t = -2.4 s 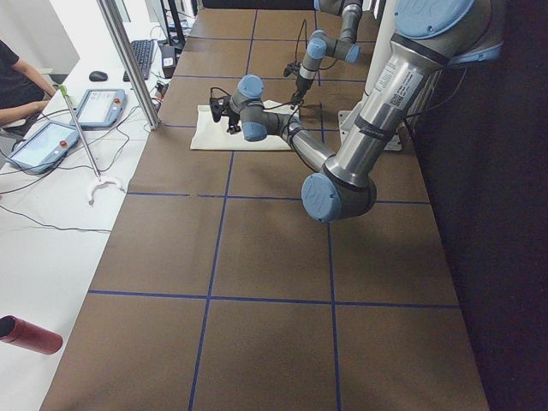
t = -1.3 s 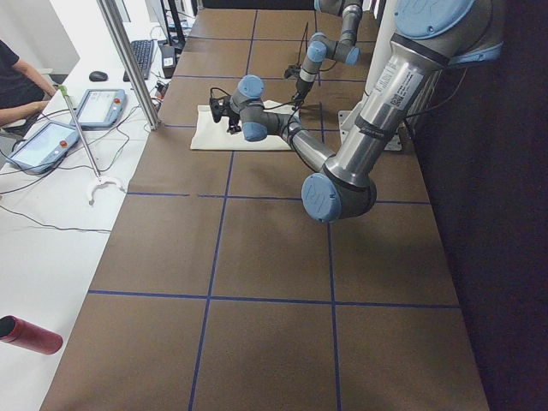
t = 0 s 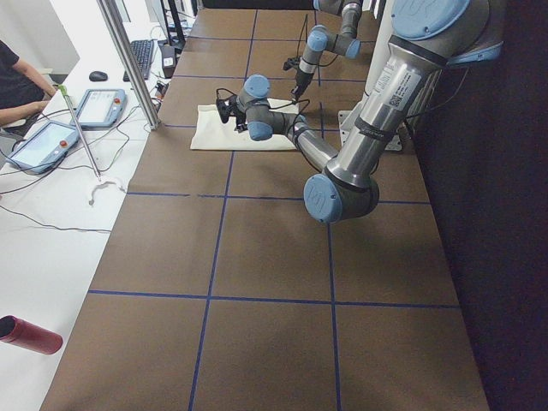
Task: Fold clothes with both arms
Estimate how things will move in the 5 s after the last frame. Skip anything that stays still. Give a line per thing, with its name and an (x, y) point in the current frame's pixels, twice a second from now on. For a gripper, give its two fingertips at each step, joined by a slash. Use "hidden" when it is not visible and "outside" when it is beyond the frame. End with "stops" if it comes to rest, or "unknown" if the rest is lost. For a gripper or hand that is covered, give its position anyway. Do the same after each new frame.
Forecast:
cream cloth garment: (246, 127) (251, 124) (252, 124) (253, 124) (262, 125) (267, 126) (266, 128) (265, 129) (261, 129) stops
robot's left gripper: (238, 130)/(232, 115) (279, 140)/(272, 126) (302, 149)/(295, 137) (304, 147)/(302, 143) (311, 130)/(310, 129) (326, 112)/(326, 111) (300, 112)/(300, 111) (277, 122)/(276, 121) (262, 128)/(261, 127) (257, 132)/(256, 132) (253, 130)/(253, 129)
robot's right gripper: (294, 104)/(294, 104) (299, 100)/(299, 100) (300, 100)/(300, 100) (300, 100)/(300, 100) (307, 101)/(308, 100) (325, 89)/(325, 89) (299, 87)/(299, 87) (269, 89)/(269, 89) (256, 97)/(256, 97) (250, 101)/(250, 101) (249, 102)/(249, 102)

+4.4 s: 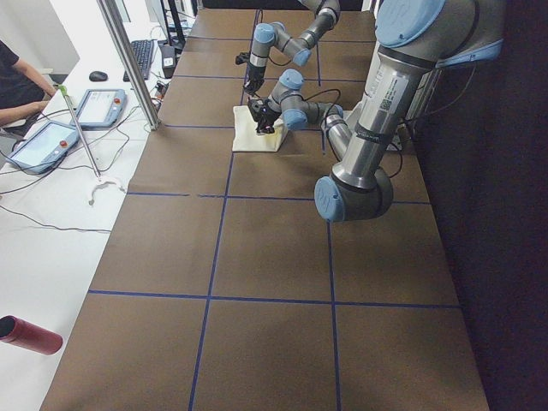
robot's left gripper: (258, 132)/(257, 131) (253, 131)/(253, 130) (259, 138)/(258, 132) (260, 141)/(260, 141) (265, 140)/(265, 140) (279, 137)/(279, 137) (290, 137)/(290, 136) (279, 132)/(279, 132) (275, 125)/(275, 125) (281, 139)/(281, 139) (280, 136)/(280, 136)
robot's right gripper: (251, 101)/(251, 100) (249, 102)/(249, 102) (249, 102)/(249, 102) (249, 102)/(249, 102) (249, 102)/(249, 102) (249, 102)/(249, 102) (249, 102)/(249, 102) (249, 102)/(249, 102) (247, 102)/(249, 101) (241, 95)/(251, 89) (241, 93)/(252, 87)

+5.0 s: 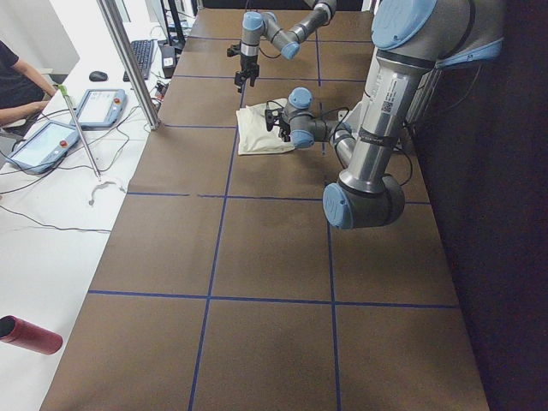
robot's left gripper: (280, 136)/(280, 136) (279, 144)/(279, 144) (277, 151)/(277, 151) (269, 151)/(269, 151) (250, 170)/(250, 170) (223, 228)/(223, 228) (221, 275)/(225, 265) (232, 294)/(244, 264) (239, 285)/(246, 254) (246, 290)/(251, 258) (247, 291)/(252, 259)
robot's right gripper: (241, 93)/(252, 87) (242, 93)/(253, 87) (242, 93)/(253, 87) (245, 89)/(256, 83) (255, 64)/(262, 57) (265, 30)/(267, 23) (275, 13)/(275, 6) (280, 13)/(280, 6) stops

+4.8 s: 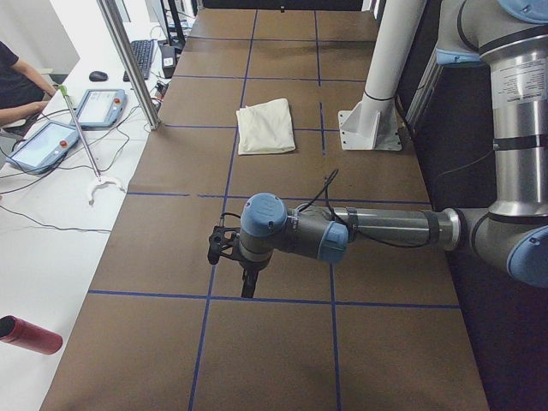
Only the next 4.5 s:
robot's left gripper: (247, 291)/(252, 260) (251, 286)/(255, 255) (259, 292)/(265, 262) (266, 296)/(270, 266) (270, 297)/(273, 266) stops

